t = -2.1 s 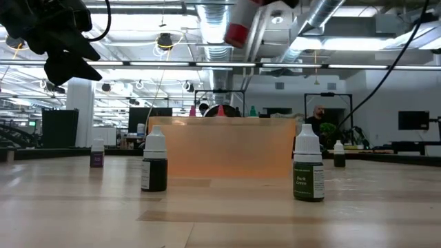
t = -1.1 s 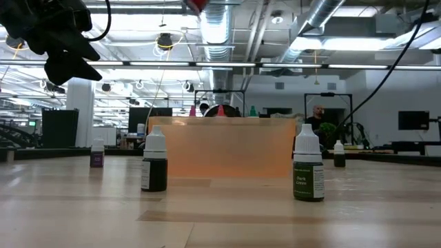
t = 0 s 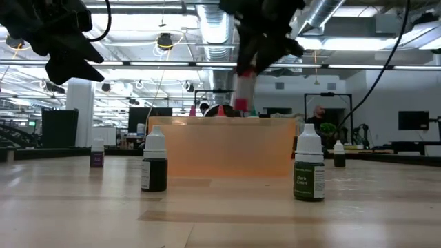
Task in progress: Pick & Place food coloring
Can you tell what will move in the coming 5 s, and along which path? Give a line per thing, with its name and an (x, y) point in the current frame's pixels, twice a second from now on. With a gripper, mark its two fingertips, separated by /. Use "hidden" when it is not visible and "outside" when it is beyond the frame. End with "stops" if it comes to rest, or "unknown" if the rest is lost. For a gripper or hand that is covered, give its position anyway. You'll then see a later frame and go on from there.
red-capped food coloring bottle: (245, 87) (248, 123) hidden hidden hidden hidden (254, 131) stops
robot's right gripper: (239, 75)/(249, 79) (235, 109)/(246, 111) (235, 128)/(247, 128) (239, 130)/(252, 129) (239, 131)/(253, 129) (239, 132)/(255, 129) (251, 96)/(265, 94) (297, 34)/(311, 33) (331, 64)/(346, 62) (362, 74)/(374, 75) (362, 73)/(371, 73)

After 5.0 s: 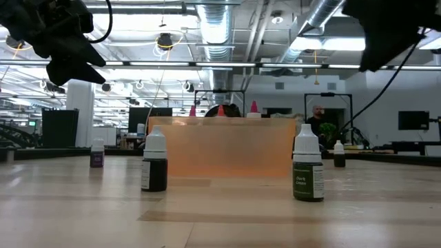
robot's left gripper: (106, 80)/(105, 64) (106, 80)/(106, 64) (105, 81)/(105, 64) (106, 81)/(107, 65) (107, 80)/(109, 65) (107, 81)/(109, 65) (107, 81)/(109, 65) (109, 80)/(112, 66) (114, 74)/(115, 62) (116, 81)/(115, 67) (113, 69)/(108, 55)
robot's right gripper: (362, 73)/(371, 73) (327, 69)/(333, 70) (336, 85)/(340, 87) (350, 77)/(353, 81) (356, 90)/(358, 95) (359, 108)/(362, 112) (345, 120)/(350, 126) (338, 143)/(345, 144) (329, 140)/(338, 143) (328, 140)/(338, 143) (330, 141)/(343, 146)

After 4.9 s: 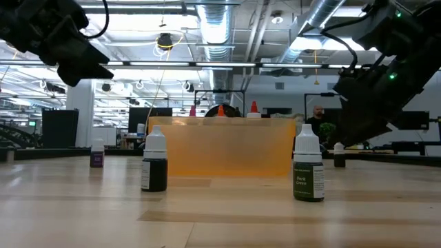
robot's left gripper: (114, 75)/(110, 62) (108, 59)/(99, 44) (100, 60)/(89, 44) (100, 60)/(89, 44) (100, 60)/(89, 44) (98, 64)/(88, 48) (98, 65)/(88, 49) (98, 69)/(88, 54) stops
robot's right gripper: (332, 142)/(344, 146) (327, 138)/(341, 144) (327, 141)/(342, 146) (321, 163)/(338, 167) (331, 163)/(345, 167) (336, 164)/(341, 166) (335, 161)/(339, 162) (320, 132)/(324, 135) (294, 49)/(293, 56) (290, 17)/(288, 25) (230, 31)/(231, 38)

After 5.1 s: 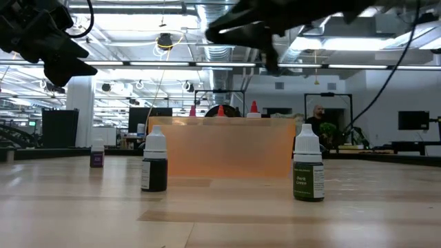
robot's right gripper: (210, 31)/(212, 38) (179, 81)/(183, 84) (187, 97)/(192, 101) (201, 105)/(206, 108) (198, 109)/(204, 112) (185, 130)/(191, 132) (183, 133)/(189, 136) (179, 152)/(185, 154) (176, 153)/(182, 155) (179, 157)/(186, 159) (176, 156)/(188, 160)

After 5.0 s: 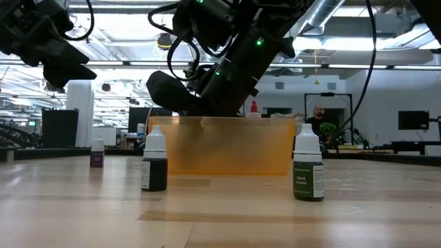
robot's left gripper: (96, 76)/(88, 62) (96, 76)/(88, 62) (96, 76)/(88, 62) (96, 76)/(88, 61) (86, 105)/(80, 90) (100, 113)/(97, 98) (115, 114)/(116, 102) (117, 113)/(119, 99) (115, 114)/(120, 99) (116, 116)/(123, 100) (116, 120)/(123, 104)
robot's right gripper: (176, 156)/(188, 160) (173, 155)/(192, 160) (173, 138)/(191, 145) (183, 80)/(195, 87) (267, 66)/(273, 67) (336, 73)/(343, 73) (329, 23)/(335, 24) (339, 25)/(342, 27) (350, 46)/(350, 46) (354, 36)/(354, 36) (359, 72)/(359, 72)

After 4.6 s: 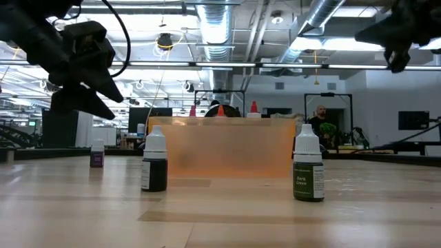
purple food coloring bottle: (97, 154) (97, 154) (97, 154) (97, 154) (97, 154) (96, 153) (95, 153) (95, 153) (95, 153) (94, 153) (102, 144)
robot's left gripper: (116, 117)/(123, 101) (114, 121)/(121, 106) (109, 126)/(116, 112) (108, 126)/(114, 113) (100, 132)/(106, 121) (94, 148)/(103, 138) (100, 144)/(109, 134) (98, 143)/(107, 130) (94, 155)/(105, 144) (95, 159)/(104, 151) (105, 152)/(108, 148)
robot's right gripper: (355, 38)/(355, 38) (358, 85)/(358, 85) (352, 94)/(352, 94) (340, 86)/(340, 86) (330, 85)/(330, 85) (330, 85)/(330, 85) (331, 88)/(331, 88) (331, 88)/(331, 88) (331, 89)/(331, 89) stops

